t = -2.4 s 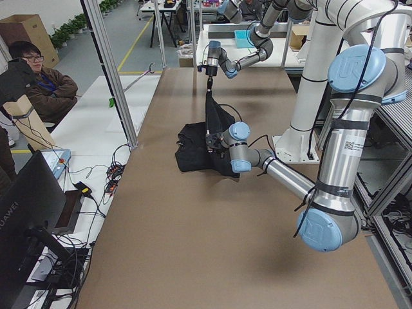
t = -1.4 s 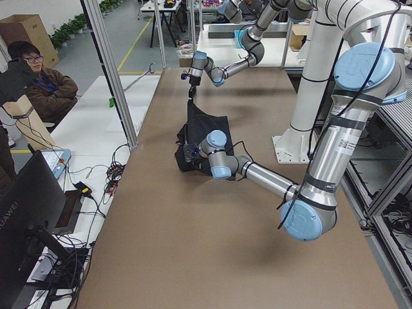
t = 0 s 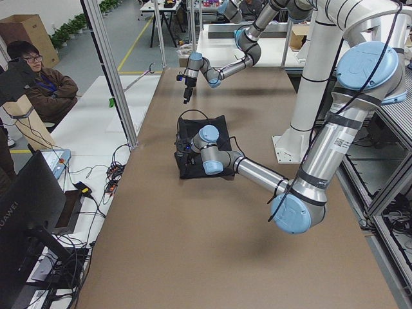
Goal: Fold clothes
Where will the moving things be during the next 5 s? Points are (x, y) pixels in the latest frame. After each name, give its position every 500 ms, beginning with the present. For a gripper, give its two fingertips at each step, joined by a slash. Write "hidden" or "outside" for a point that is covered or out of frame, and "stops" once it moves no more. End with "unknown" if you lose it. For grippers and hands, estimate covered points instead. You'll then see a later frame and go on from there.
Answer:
black shirt: (204, 147) (204, 147) (204, 147) (204, 147) (204, 147) (204, 147) (206, 147) (211, 148) (217, 148) (224, 147) (228, 147)
left gripper: (186, 165)/(192, 164) (185, 165)/(192, 164) (184, 165)/(191, 164) (183, 165)/(191, 164) (183, 165)/(191, 164) (183, 166)/(191, 164) (183, 166)/(191, 164) (183, 167)/(191, 165) (184, 168)/(191, 167) (186, 169)/(193, 169) (193, 173)/(200, 173)
right gripper: (184, 104)/(188, 102) (196, 108)/(200, 106) (208, 113)/(212, 111) (214, 116)/(219, 114) (217, 117)/(222, 115) (220, 117)/(223, 116) (225, 116)/(227, 116) (238, 116)/(240, 115) (248, 116)/(250, 115) (253, 119)/(256, 118) (252, 120)/(255, 118)

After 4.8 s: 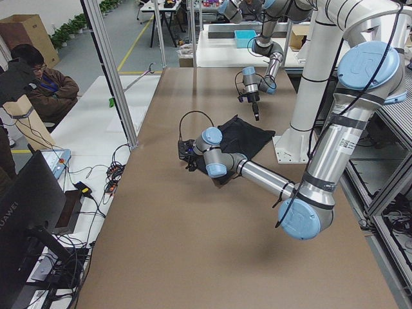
black shirt: (228, 147) (228, 147) (228, 147) (228, 147) (227, 146) (226, 146) (224, 146) (217, 147) (210, 148) (206, 149) (205, 149)
left gripper: (187, 170)/(194, 170) (200, 177)/(207, 176) (213, 183)/(220, 183) (224, 189)/(231, 188) (222, 185)/(227, 184) (219, 182)/(223, 181) (216, 178)/(219, 177) (194, 167)/(196, 167) (171, 156)/(173, 156) (161, 152)/(164, 154) (158, 155)/(163, 157)
right gripper: (256, 121)/(259, 119) (247, 118)/(250, 116) (237, 115)/(241, 114) (229, 112)/(233, 111) (229, 112)/(233, 111) (229, 112)/(233, 111) (229, 112)/(233, 111) (228, 111)/(231, 111) (226, 111)/(230, 111) (224, 112)/(227, 112) (219, 117)/(222, 117)

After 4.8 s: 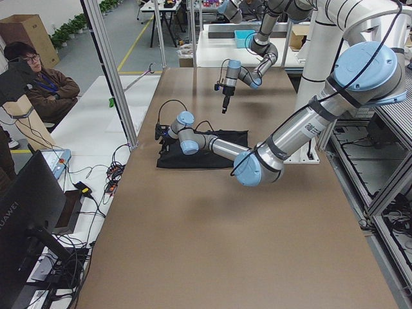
left gripper: (159, 153)/(164, 154) (158, 158)/(162, 160) (157, 163)/(161, 165) (157, 166)/(161, 167) (157, 167)/(162, 168) (158, 165)/(162, 167) (159, 164)/(163, 166) (159, 163)/(164, 164) stops
right gripper: (222, 113)/(225, 113) (216, 122)/(219, 122) (209, 131)/(212, 131) (206, 134)/(210, 133) (205, 134)/(208, 134) (203, 133)/(206, 133) (202, 132)/(205, 132) (200, 130)/(203, 129) (198, 124)/(201, 124) (195, 119)/(198, 118) (198, 124)/(201, 123)

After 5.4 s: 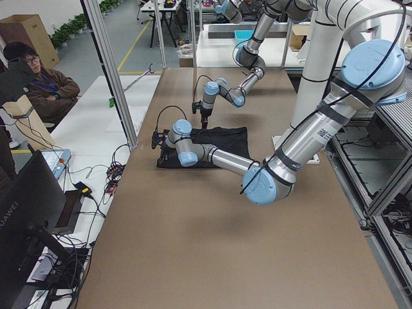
right gripper: (202, 131)/(205, 130) (203, 131)/(206, 130) (204, 131)/(206, 131) (203, 130)/(206, 129) (200, 125)/(203, 125) (195, 123)/(198, 123) (187, 124)/(190, 124) (182, 126)/(185, 126) (182, 131)/(185, 131) (179, 132)/(183, 132) (176, 131)/(179, 131)

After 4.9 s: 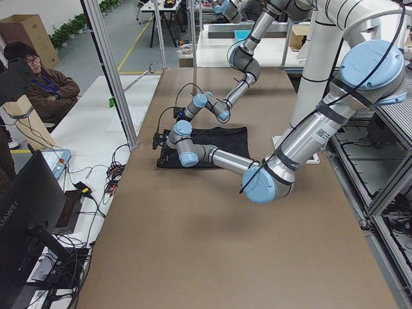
black shirt: (205, 148) (205, 148) (205, 148) (205, 148) (204, 148) (202, 147) (202, 147) (202, 147) (201, 146) (199, 144) (197, 143)
right gripper: (176, 131)/(180, 131) (174, 130)/(177, 130) (172, 130)/(175, 130) (170, 129)/(173, 129) (169, 127)/(173, 128) (169, 124)/(173, 126) (172, 126)/(176, 127) (178, 128)/(180, 128) (179, 127)/(181, 127) (179, 124)/(182, 125) (180, 122)/(183, 122)

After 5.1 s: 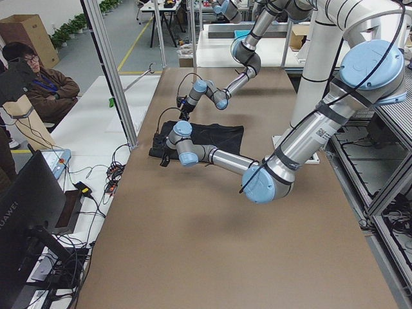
right gripper: (180, 121)/(183, 122) (183, 122)/(186, 123) (186, 123)/(189, 124) (181, 122)/(184, 123) (179, 121)/(182, 122) (183, 119)/(186, 120) (188, 117)/(191, 117) (191, 117)/(194, 117) (192, 121)/(195, 121) (192, 125)/(196, 125) (193, 127)/(196, 127)

